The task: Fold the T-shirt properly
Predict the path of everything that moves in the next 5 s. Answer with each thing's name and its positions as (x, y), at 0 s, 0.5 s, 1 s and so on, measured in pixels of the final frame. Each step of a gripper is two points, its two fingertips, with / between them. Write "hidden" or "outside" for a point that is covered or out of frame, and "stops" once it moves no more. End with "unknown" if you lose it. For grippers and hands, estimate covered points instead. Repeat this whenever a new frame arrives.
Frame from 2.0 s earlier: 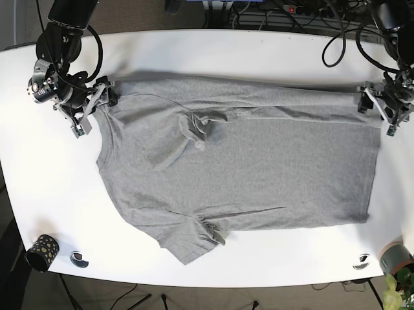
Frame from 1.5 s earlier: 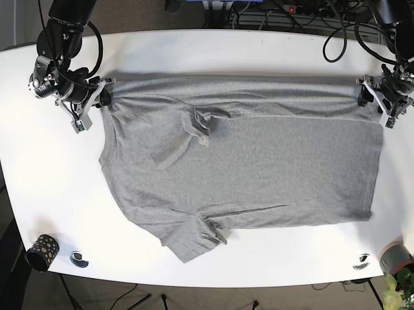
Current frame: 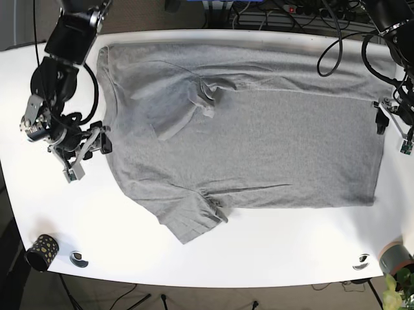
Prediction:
grey T-shirt: (241, 130) (241, 130) (241, 130) (241, 130) (241, 130) (241, 130) (241, 130) (240, 131) (234, 133) (232, 122) (233, 110)
robot's left gripper: (406, 145)/(382, 136) (405, 143)/(381, 134) (405, 143)/(381, 134) (407, 152)/(384, 147) (401, 187)/(381, 193) (393, 176)/(373, 180) (378, 179)/(358, 183) (362, 180)/(361, 180) (371, 186)/(370, 186) (374, 167)/(373, 167) (381, 136)/(380, 136)
robot's right gripper: (107, 152)/(89, 157) (116, 202)/(100, 202) (130, 189)/(115, 189) (142, 189)/(132, 188) (137, 186)/(136, 186) (137, 186)/(136, 186) (137, 186)/(136, 186) (135, 187)/(134, 187) (107, 197)/(106, 197) (90, 172)/(89, 172) (97, 137)/(96, 137)

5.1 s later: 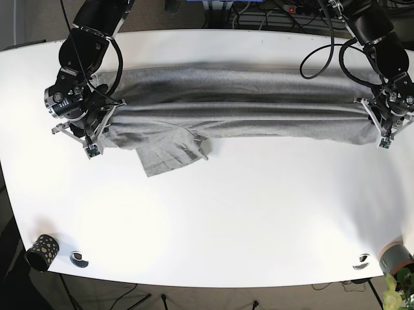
robot's left gripper: (381, 128)/(378, 127) (396, 132)/(376, 126) (377, 133)/(358, 125) (377, 122)/(359, 115) stops
robot's right gripper: (100, 132)/(96, 133) (101, 122)/(80, 126) (130, 153)/(110, 158) (154, 167)/(136, 171) (157, 165)/(139, 167) (152, 167)/(136, 169) (168, 167)/(154, 168) (138, 163)/(137, 163) (115, 144)/(115, 144) (120, 112)/(120, 113) (98, 107)/(91, 108)

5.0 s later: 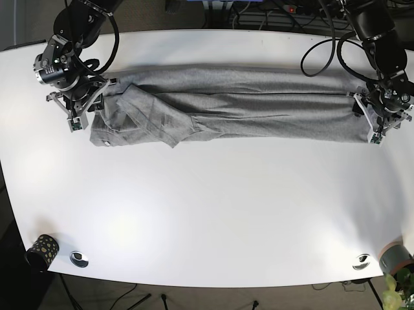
grey T-shirt: (234, 105) (233, 113) (231, 121) (229, 126) (228, 125) (228, 125) (225, 124) (210, 125) (196, 125) stops
robot's left gripper: (378, 124)/(360, 117) (373, 130)/(354, 122) (362, 131)/(344, 126) (384, 138)/(366, 137) (383, 126)/(361, 128) (369, 131)/(356, 133) (367, 132)/(364, 132) (306, 143)/(302, 141) (255, 147)/(251, 145) (242, 150)/(223, 140) (260, 160)/(238, 144)
robot's right gripper: (98, 107)/(91, 108) (136, 106)/(117, 111) (140, 125)/(125, 128) (131, 137)/(116, 139) (131, 136)/(115, 139) (131, 136)/(116, 139) (131, 136)/(116, 139) (133, 137)/(118, 139) (137, 137)/(122, 139) stops

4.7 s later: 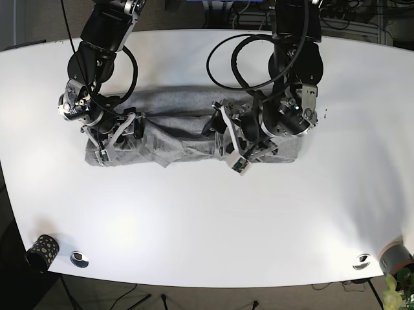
grey T-shirt: (195, 124) (195, 124) (195, 124) (195, 124) (195, 123) (187, 122) (156, 121) (159, 123) (163, 126) (166, 127) (167, 127)
robot's left gripper: (229, 153)/(208, 138) (290, 151)/(271, 142) (292, 140)/(291, 139) (300, 140)/(299, 139) (296, 126)/(295, 126) (293, 126)/(292, 126) (239, 128)/(236, 126) (213, 126)/(211, 125) (213, 126)/(211, 125) (213, 126)/(211, 125) (242, 141)/(239, 139)
robot's right gripper: (137, 137)/(122, 139) (136, 142)/(121, 144) (87, 156)/(63, 149) (91, 144)/(73, 133) (116, 143)/(96, 136) (107, 136)/(105, 135) (90, 140)/(87, 140) (134, 140)/(131, 141) (175, 139)/(172, 140) (189, 131)/(162, 147) (162, 127)/(136, 139)

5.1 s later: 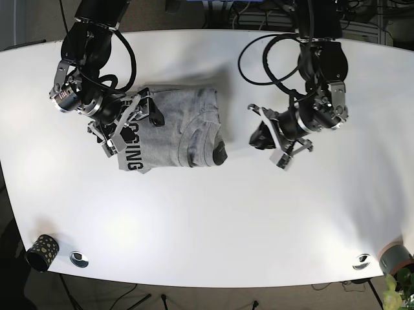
grey T-shirt: (167, 127) (167, 127) (171, 128) (190, 133) (203, 138) (218, 135) (233, 134) (246, 135) (267, 142) (348, 145) (408, 131)
robot's left gripper: (257, 148)/(254, 145) (220, 148)/(217, 145) (191, 119)/(189, 116) (230, 148)/(227, 145) (231, 140)/(228, 137) (236, 148)/(232, 144) (251, 168)/(229, 157) (244, 165)/(218, 154) (260, 150)/(236, 139) (340, 151)/(319, 141) (404, 132)/(385, 125)
robot's right gripper: (158, 126)/(132, 138) (134, 167)/(130, 169) (140, 159)/(136, 160) (123, 172)/(119, 173) (134, 164)/(130, 166) (164, 133)/(161, 135) (189, 124)/(185, 126) (159, 132)/(155, 135) (158, 133)/(154, 136) (158, 139)/(154, 141) (156, 140)/(152, 143)

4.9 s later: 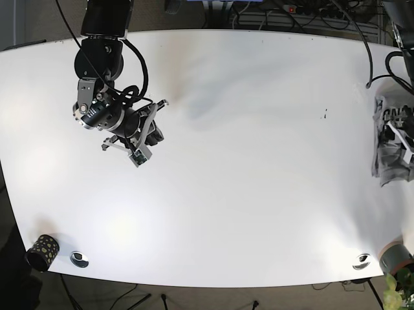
grey T-shirt: (408, 134) (411, 120) hidden (411, 118) stops
robot's left gripper: (399, 134)/(379, 127) outside/(402, 116) (410, 166)/(389, 154) (355, 188)/(329, 180) (326, 155)/(298, 147) (308, 98)/(279, 91) (318, 40)/(289, 36) outside outside outside outside
robot's right gripper: (157, 140)/(153, 143) (156, 143)/(152, 146) (157, 148)/(152, 151) (147, 163)/(142, 165) (98, 162)/(94, 162) (98, 113)/(93, 114) (107, 62)/(103, 63) (116, 5)/(112, 6) outside outside outside

